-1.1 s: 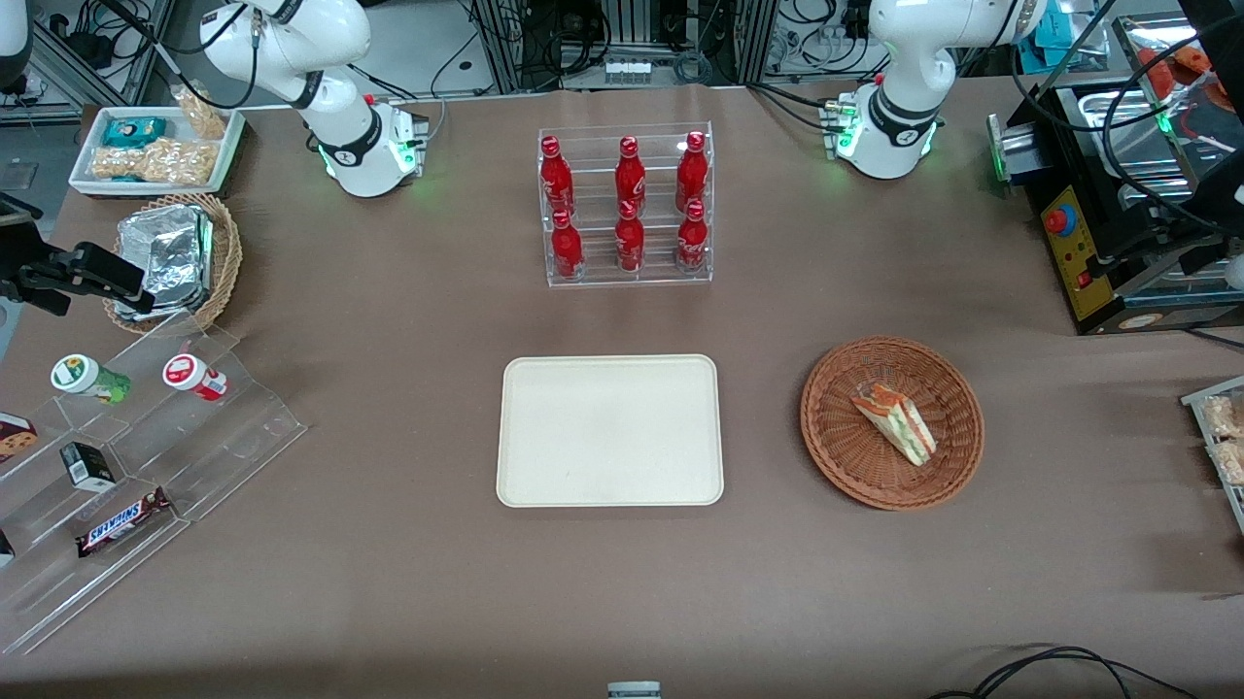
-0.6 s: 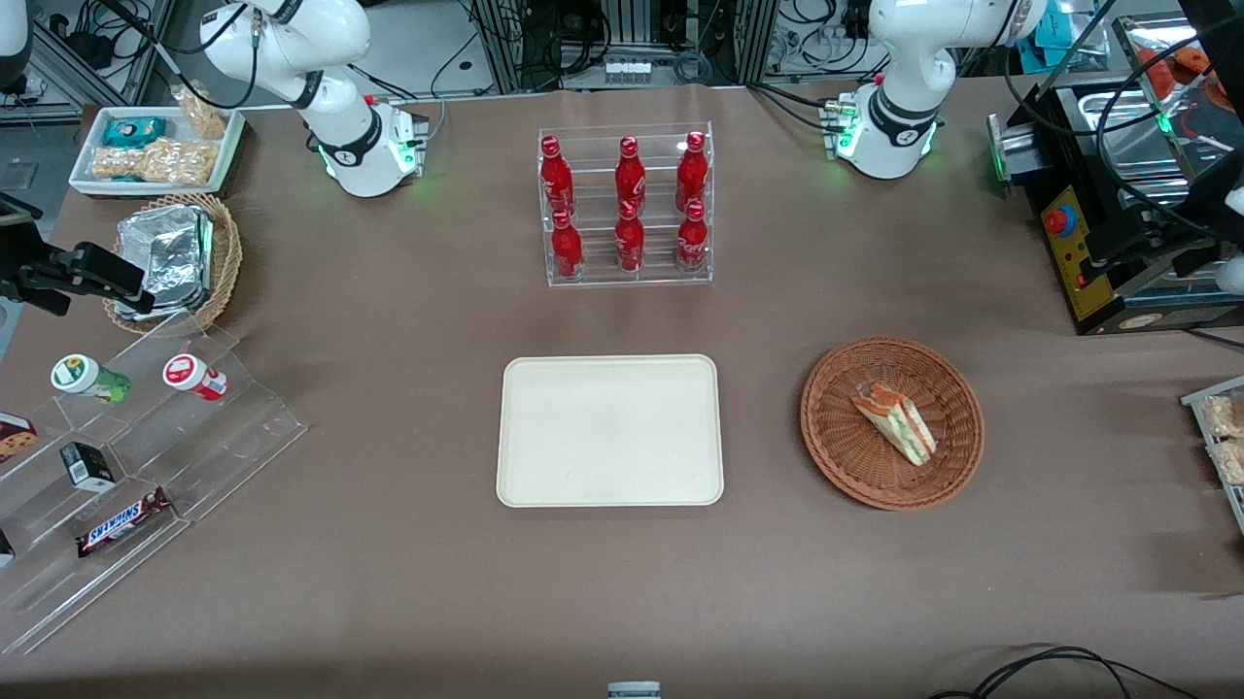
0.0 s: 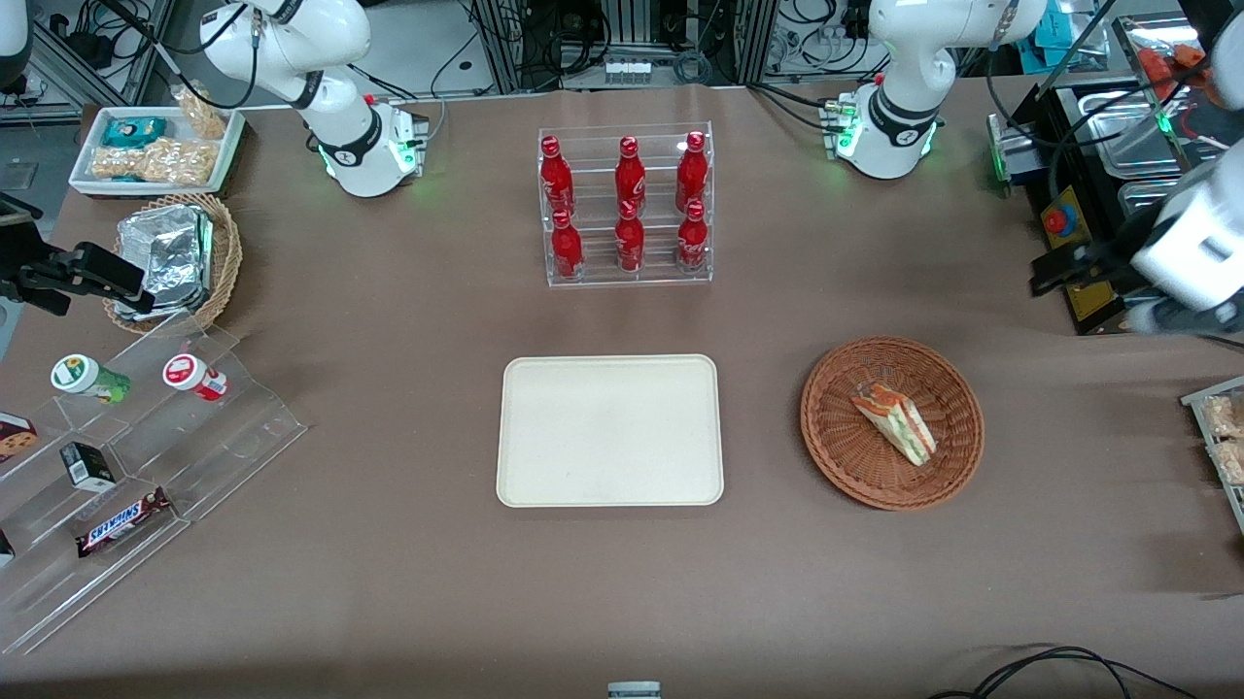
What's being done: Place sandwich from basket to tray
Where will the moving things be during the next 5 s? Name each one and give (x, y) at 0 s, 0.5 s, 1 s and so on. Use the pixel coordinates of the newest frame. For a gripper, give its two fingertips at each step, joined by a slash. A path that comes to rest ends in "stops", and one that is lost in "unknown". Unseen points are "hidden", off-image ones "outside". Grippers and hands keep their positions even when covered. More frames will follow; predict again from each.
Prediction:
wrapped triangular sandwich: (896, 421) (896, 421) (896, 421) (896, 421) (893, 419) (863, 419) (757, 440) (634, 435) (606, 429) stops
gripper: (1032, 292)/(1109, 289) (931, 377)/(994, 361) (900, 423)/(936, 385) (888, 432)/(906, 387) (881, 415)/(893, 399) (864, 397)/(872, 391) (746, 420)/(754, 417) (621, 410)/(629, 409) (603, 404)/(611, 403) (588, 414)/(617, 408) (631, 367)/(695, 350)

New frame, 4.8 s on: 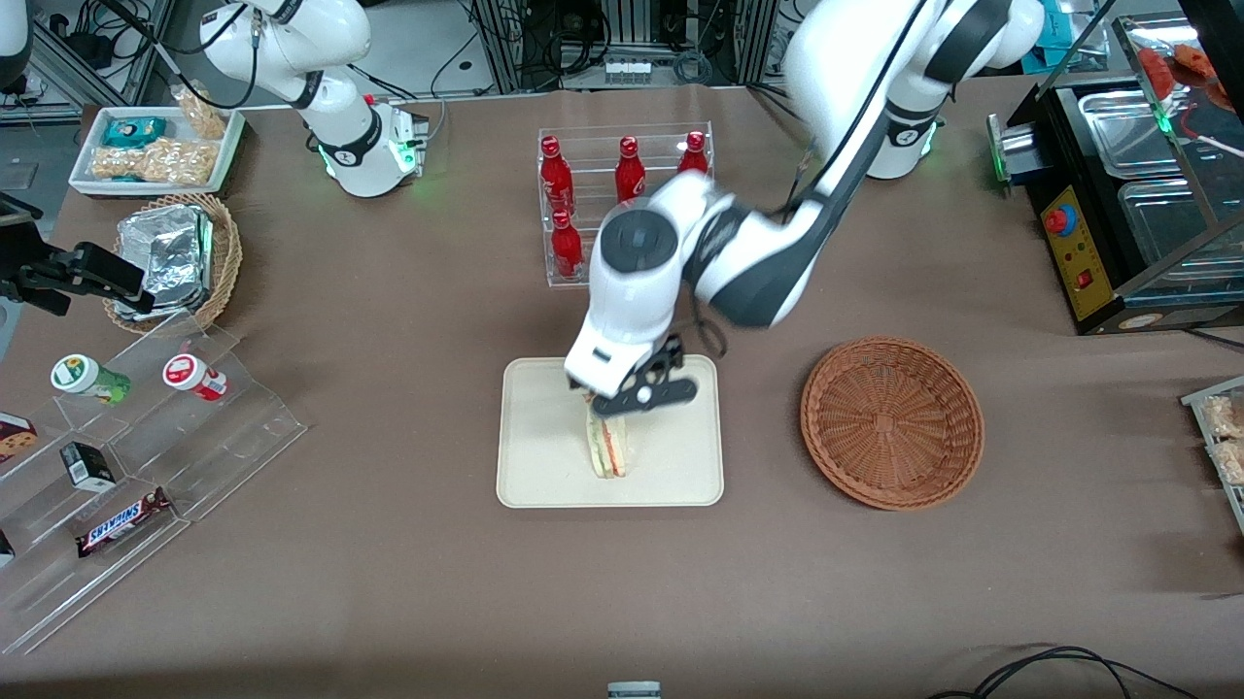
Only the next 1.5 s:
gripper: (593, 391)/(653, 379) (789, 357)/(856, 337) (955, 275)/(1030, 266) (1066, 246)/(1150, 243)

